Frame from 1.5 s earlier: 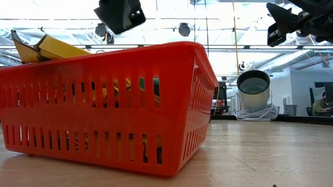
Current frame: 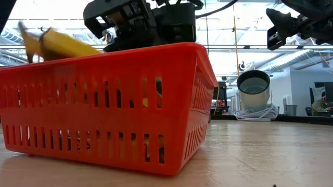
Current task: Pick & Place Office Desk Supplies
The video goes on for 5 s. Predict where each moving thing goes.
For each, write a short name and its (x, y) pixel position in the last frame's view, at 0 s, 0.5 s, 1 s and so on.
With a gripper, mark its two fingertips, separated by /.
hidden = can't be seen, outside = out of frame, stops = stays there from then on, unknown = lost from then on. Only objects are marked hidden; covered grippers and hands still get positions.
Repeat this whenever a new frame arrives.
red plastic basket: (108, 106) (102, 86) (96, 65) (122, 43) (149, 22) (175, 0) (172, 17) (176, 43) (171, 63) (168, 68) (164, 70)
robot's left gripper: (164, 117)/(153, 110) (152, 115)/(151, 115) (128, 94)/(127, 94) outside outside outside (171, 21)/(171, 21) (173, 44)/(173, 44) (167, 63)/(167, 63) (158, 71)/(159, 71) (159, 71)/(160, 70)

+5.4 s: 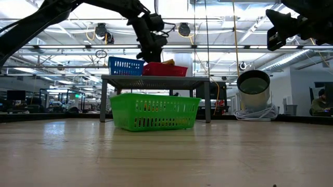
robot's left gripper: (158, 70)/(161, 69) (163, 45)/(166, 41) (169, 31)/(170, 24) (164, 27)/(165, 19) (174, 36)/(183, 25) (174, 68)/(186, 58) (178, 79)/(188, 72) (175, 95)/(185, 89) (170, 103)/(180, 98) (183, 90)/(192, 83) (170, 91)/(177, 88)

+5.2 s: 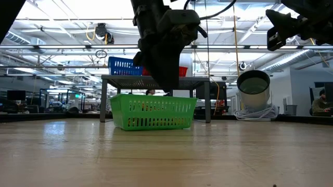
green plastic basket: (153, 112) (153, 112) (153, 112) (156, 86) (165, 54) (180, 40) (180, 50) (181, 57) (180, 58) (177, 60) (176, 61)
robot's left gripper: (169, 92)/(176, 89) (167, 100)/(174, 97) (163, 119)/(170, 118) (164, 111)/(164, 111) (191, 31)/(191, 31) (192, 30)/(192, 30) (190, 47)/(190, 46) (192, 54)/(192, 54) (190, 55)/(191, 55) (187, 57)/(188, 57) (186, 58)/(186, 58)

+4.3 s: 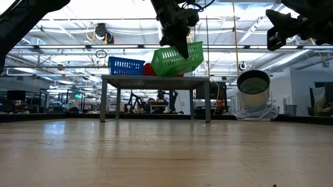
robot's left gripper: (187, 57)/(188, 57) (187, 58)/(187, 58) (185, 59)/(185, 59) (184, 59)/(185, 59) (184, 59)/(186, 59) (183, 60)/(187, 58) (183, 60)/(187, 58) (184, 59)/(189, 57) (183, 60)/(191, 55) (187, 58)/(195, 53) (190, 48)/(198, 41)

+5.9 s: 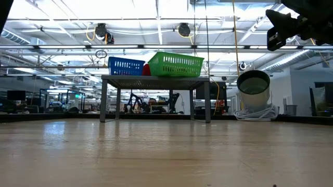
robot's left gripper: outside outside outside (138, 2)/outside (104, 38)/(87, 22) (95, 51)/(79, 39) (86, 49)/(66, 37) (80, 50)/(60, 39) stops

